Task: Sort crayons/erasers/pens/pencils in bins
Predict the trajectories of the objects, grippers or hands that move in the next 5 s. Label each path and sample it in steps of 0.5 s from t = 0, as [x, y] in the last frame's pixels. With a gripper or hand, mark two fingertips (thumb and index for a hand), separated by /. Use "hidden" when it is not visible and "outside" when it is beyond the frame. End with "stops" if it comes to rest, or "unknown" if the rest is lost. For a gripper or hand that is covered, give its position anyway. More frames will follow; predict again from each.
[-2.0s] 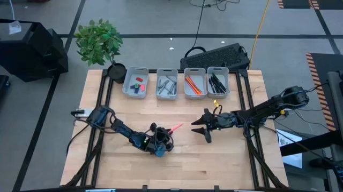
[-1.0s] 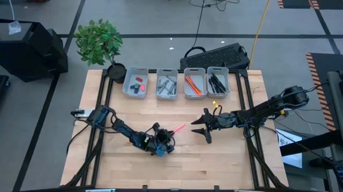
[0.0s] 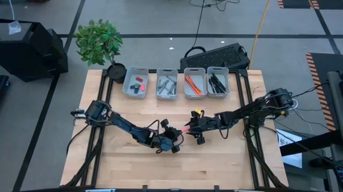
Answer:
pink pencil: [184, 130] [185, 131] [186, 130] [188, 120] [192, 98] [195, 85] [197, 86] stops
robot's left gripper: [182, 131]/[182, 132] [182, 132]/[183, 133] [183, 131]/[184, 134] [170, 111]/[175, 120] [143, 81]/[150, 86] [136, 68]/[143, 75] [143, 70]/[147, 78] [145, 71]/[149, 80] [145, 71]/[149, 80] [149, 81]/[151, 90] [142, 94]/[144, 103]
robot's right gripper: [186, 133]/[185, 126] [186, 131]/[185, 129] [186, 131]/[186, 130] [199, 115]/[199, 114] [206, 86]/[206, 86] [195, 87]/[196, 86] [192, 85]/[196, 84] [188, 85]/[189, 83] [202, 80]/[203, 78] [216, 96]/[216, 94] [220, 110]/[220, 109]

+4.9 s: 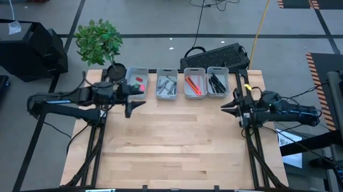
human hand: outside outside outside outside outside outside outside outside outside [76, 95]/[78, 102] [120, 27]/[122, 32]
robot's left gripper: [145, 92]/[147, 101] [133, 99]/[134, 108] [131, 100]/[132, 109] [125, 98]/[126, 107] [131, 107]/[130, 117] [132, 111]/[130, 120] [135, 111]/[134, 120] stops
robot's right gripper: [221, 109]/[221, 107] [222, 114]/[221, 112] [225, 114]/[225, 111] [221, 118]/[220, 116] [223, 116]/[222, 114] [221, 117]/[221, 115] [217, 120]/[216, 118] stops

